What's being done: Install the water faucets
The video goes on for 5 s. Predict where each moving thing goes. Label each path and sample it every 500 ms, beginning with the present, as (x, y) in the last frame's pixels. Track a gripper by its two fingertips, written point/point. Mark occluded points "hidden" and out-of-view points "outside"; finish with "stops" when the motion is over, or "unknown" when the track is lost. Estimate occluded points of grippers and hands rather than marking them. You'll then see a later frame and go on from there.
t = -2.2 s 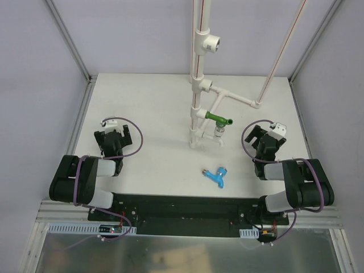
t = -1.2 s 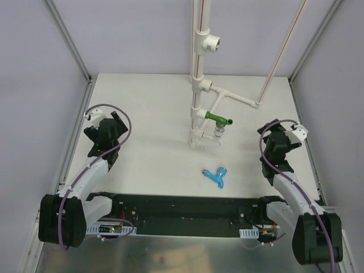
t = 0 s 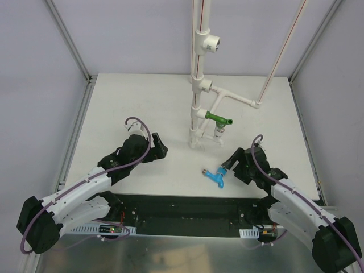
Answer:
blue faucet: (216, 176) (216, 176) (215, 176) (214, 175) (213, 175) (211, 176) (211, 175) (211, 174) (212, 172) (212, 165) (213, 160)
robot's left gripper: (147, 151)/(164, 148) (152, 152)/(169, 149) (155, 154)/(171, 151) (163, 156)/(178, 152) (181, 162)/(192, 159) (192, 166)/(203, 165) (199, 165)/(206, 164) (201, 166)/(206, 166) (204, 165)/(206, 165) (201, 155)/(203, 155) (202, 151)/(203, 151)
robot's right gripper: (223, 165)/(235, 175) (217, 163)/(227, 172) (217, 166)/(226, 173) (219, 168)/(225, 173) (217, 166)/(221, 171) (215, 166)/(218, 172) (214, 165)/(217, 171) (214, 164)/(217, 170) (215, 163)/(218, 169) (215, 158)/(216, 163) (211, 159)/(213, 161)

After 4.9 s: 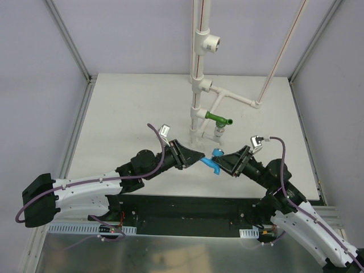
blue faucet: (212, 162) (214, 155) (214, 152) (214, 150) (214, 148) (214, 149) (217, 148) (217, 148) (218, 148) stops
robot's left gripper: (201, 153)/(203, 153) (203, 148)/(205, 147) (203, 145)/(205, 145) (203, 145)/(204, 145) (203, 145)/(204, 144) (203, 145)/(204, 144) (198, 144)/(200, 143) (201, 146)/(203, 145) (202, 145)/(202, 144) (204, 145)/(204, 145) (205, 145)/(205, 144)
robot's right gripper: (212, 158)/(213, 161) (209, 159)/(210, 160) (207, 153)/(207, 154) (205, 150)/(206, 151) (205, 149)/(206, 149) (206, 149)/(206, 150) (208, 149)/(209, 150) stops

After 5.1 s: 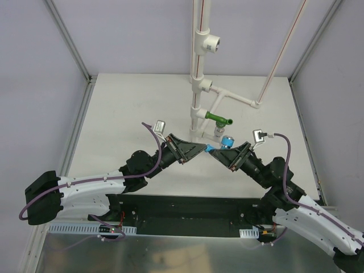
blue faucet: (221, 148) (221, 150) (222, 150) (225, 150) (228, 146) (229, 141) (237, 143) (242, 145) (244, 145) (247, 143) (246, 138)
white pipe frame: (216, 75) (216, 75) (216, 75) (216, 75) (216, 75) (215, 74) (216, 74) (216, 74) (216, 74) (214, 74) (207, 79)
green faucet: (219, 122) (219, 122) (219, 122) (219, 122) (219, 122) (218, 121) (218, 121) (218, 121) (218, 121) (217, 122) (207, 129)
robot's left gripper: (205, 145)/(206, 144) (206, 147)/(206, 146) (205, 148)/(206, 147) (187, 150)/(194, 150) (175, 146)/(187, 145) (172, 149)/(187, 151) (167, 131)/(184, 137) (180, 99)/(200, 110) (190, 84)/(209, 94) (199, 83)/(203, 85) (192, 95)/(196, 98)
robot's right gripper: (210, 151)/(210, 151) (212, 150)/(213, 150) (212, 151)/(212, 151) (218, 151)/(220, 151) (220, 146)/(225, 147) (223, 141)/(228, 142) (231, 144)/(236, 144) (235, 146)/(240, 147) (236, 147)/(241, 147) (240, 142)/(245, 143) (238, 137)/(244, 137)

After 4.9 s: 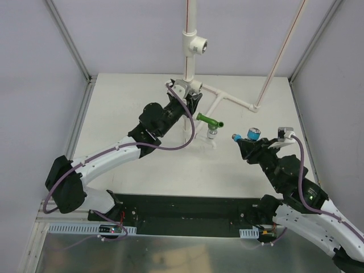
blue faucet: (247, 140) (239, 127) (226, 117) (215, 113) (208, 111) (206, 110) (205, 111) (203, 111) (204, 112) (202, 114) (199, 115)
white pipe frame: (210, 76) (204, 82) (203, 83) (201, 83) (199, 84) (197, 84) stops
green faucet: (210, 125) (205, 134) (204, 137) (202, 139) (201, 140) (200, 141) stops
robot's left gripper: (196, 90)/(200, 92) (189, 102)/(193, 105) (190, 103)/(194, 106) (188, 106)/(191, 109) (187, 108)/(191, 111) (186, 109)/(189, 112) stops
robot's right gripper: (239, 139)/(245, 139) (227, 128)/(233, 126) (220, 115)/(226, 110) (205, 114)/(211, 107) (199, 111)/(204, 104) (196, 110)/(201, 102) (194, 112)/(199, 104) (193, 110)/(198, 103) (193, 110)/(198, 103) (192, 112)/(198, 105) (191, 113)/(196, 105)

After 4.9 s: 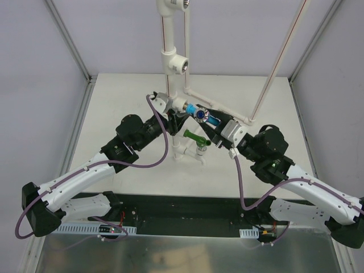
blue faucet: (200, 114) (193, 119) (191, 119) (191, 117) (194, 114) (196, 113) (198, 114) stops
white pipe frame: (196, 83) (192, 85) (190, 85) stops
green faucet: (198, 141) (193, 144) stops
robot's left gripper: (185, 109)/(189, 112) (180, 113)/(184, 116) (179, 114)/(182, 116) (178, 113)/(182, 116) (179, 114)/(182, 117) (179, 114)/(183, 117) (180, 115)/(183, 118) (180, 114)/(183, 117) stops
robot's right gripper: (191, 113)/(197, 105) (186, 116)/(189, 108) (183, 117)/(186, 109) (182, 118)/(186, 109) (182, 117)/(186, 111) (185, 117)/(188, 114) (187, 117)/(189, 116) (188, 115)/(188, 118) (189, 114)/(188, 119) (194, 112)/(193, 120) (211, 115)/(210, 121)

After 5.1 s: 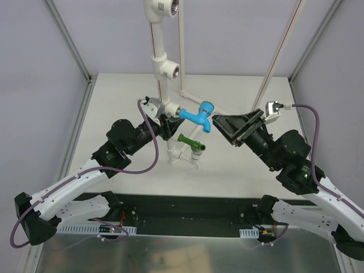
robot's right gripper: (213, 116)/(214, 121) (212, 125)/(223, 116) (210, 127)/(217, 114) (201, 126)/(206, 113) (196, 122)/(200, 110) (193, 117)/(196, 107) stops

